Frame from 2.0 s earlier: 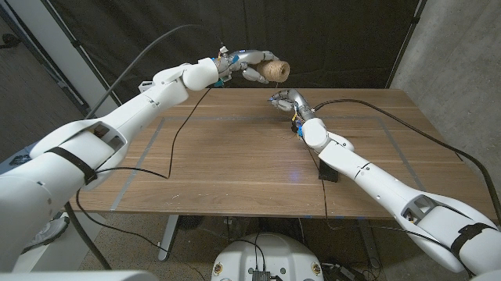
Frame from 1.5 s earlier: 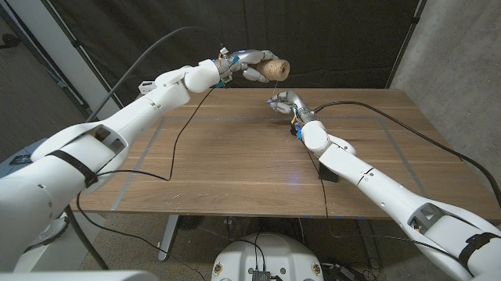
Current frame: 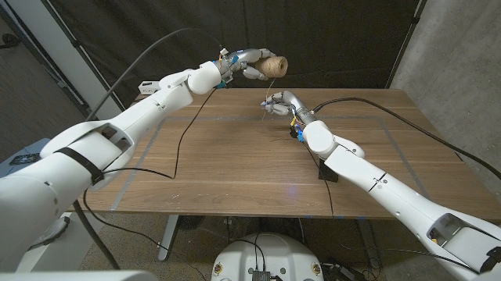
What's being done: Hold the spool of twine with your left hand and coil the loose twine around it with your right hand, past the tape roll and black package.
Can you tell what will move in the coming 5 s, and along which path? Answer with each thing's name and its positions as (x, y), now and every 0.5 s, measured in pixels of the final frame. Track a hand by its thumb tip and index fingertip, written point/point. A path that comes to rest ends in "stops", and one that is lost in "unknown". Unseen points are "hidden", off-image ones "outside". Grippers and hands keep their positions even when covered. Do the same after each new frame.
spool of brown twine: (271, 67) (271, 68) (270, 70) (270, 71) (270, 72) (270, 73) (270, 74) (270, 74) (270, 75) (271, 78) (273, 81)
left robot hand: (267, 79)/(276, 57) (267, 80)/(276, 59) (266, 81)/(276, 61) (266, 83)/(276, 62) (266, 84)/(276, 64) (266, 85)/(275, 65) (267, 85)/(275, 65) (267, 85)/(275, 65) (266, 86)/(274, 65) (267, 89)/(275, 69) (268, 92)/(276, 72)
right robot hand: (265, 107)/(261, 104) (266, 105)/(263, 103) (267, 104)/(264, 102) (268, 102)/(265, 101) (272, 98)/(267, 97) (276, 94)/(271, 93) (279, 91)/(274, 89) (279, 88)/(275, 86) (280, 85)/(275, 82) (280, 81)/(275, 77) (279, 74)/(274, 72)

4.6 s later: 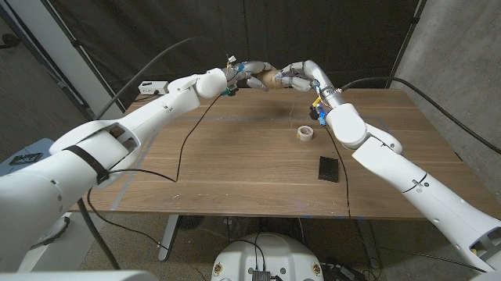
spool of brown twine: (272, 79) (273, 82) (275, 84) (276, 86) (278, 88) (281, 91) (283, 95) (284, 98) stops
left robot hand: (267, 90)/(276, 69) (268, 93)/(276, 72) (269, 95)/(278, 75) (270, 96)/(280, 77) (272, 99)/(282, 79) (274, 101)/(285, 83) (276, 104)/(287, 86) (277, 108)/(288, 89) (277, 110)/(288, 90) stops
right robot hand: (280, 80)/(276, 76) (279, 73)/(274, 70) (277, 67)/(273, 64) (276, 62)/(271, 59) (274, 58)/(270, 55) (272, 56)/(268, 53) (273, 54)/(269, 51) (274, 52)/(270, 49) (276, 52)/(272, 50) (282, 51)/(278, 49) (291, 49)/(287, 47)

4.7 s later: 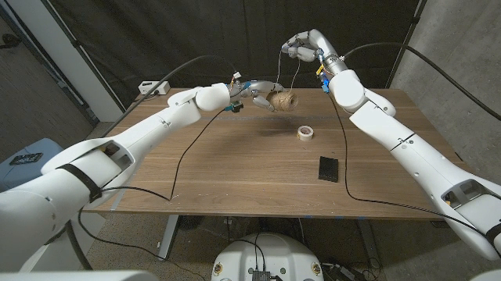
spool of brown twine: (283, 101) (281, 101) (283, 99) (285, 98) (283, 94) (279, 90) (276, 84) (276, 78) (276, 74) (274, 70) (273, 67)
left robot hand: (274, 110)/(285, 91) (272, 110)/(283, 90) (273, 109)/(286, 89) (275, 108)/(289, 87) (273, 104)/(287, 83) (270, 100)/(283, 79) (266, 95)/(280, 74) (266, 89)/(279, 67) (267, 87)/(279, 63) (266, 83)/(278, 59) (266, 80)/(277, 55)
right robot hand: (286, 51)/(282, 49) (295, 48)/(291, 46) (301, 46)/(297, 44) (303, 49)/(299, 47) (306, 53)/(302, 51) (311, 55)/(307, 53) (316, 58)/(312, 56) (315, 64)/(311, 61) (313, 68)/(309, 66) (311, 74)/(307, 71) (309, 79)/(305, 77)

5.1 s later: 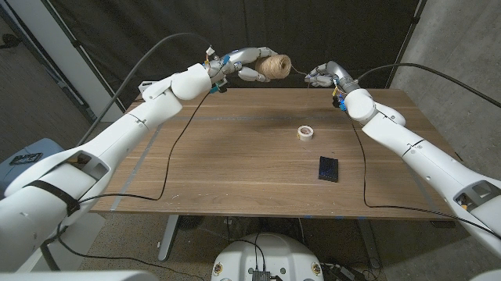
spool of brown twine: (273, 66) (273, 63) (272, 63) (271, 63) (271, 62) (272, 60) (272, 58) (271, 58) stops
right robot hand: (308, 80)/(305, 78) (308, 84)/(304, 83) (306, 87)/(302, 85) (304, 90)/(300, 88) (301, 93)/(297, 90) (297, 94)/(293, 92) (293, 96)/(289, 93) (289, 97)/(285, 94) (286, 96)/(282, 94) (284, 94)/(279, 93) (282, 93)/(277, 91)

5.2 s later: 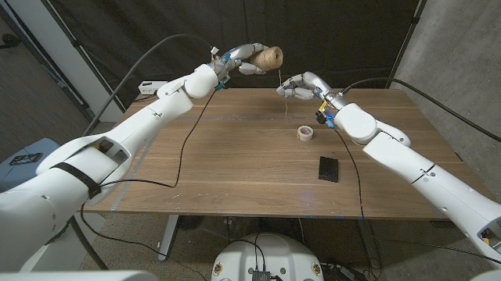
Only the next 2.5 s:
spool of brown twine: (267, 59) (266, 57) (266, 56) (263, 57) (258, 58) (257, 58)
left robot hand: (263, 72)/(270, 48) (263, 71)/(270, 48) (263, 70)/(269, 47) (260, 71)/(266, 47) (256, 72)/(261, 48) (255, 72)/(260, 48)
right robot hand: (281, 92)/(277, 90) (276, 91)/(272, 89) (271, 91)/(266, 88) (263, 94)/(260, 91) (255, 99)/(254, 95) (252, 101)/(252, 96)

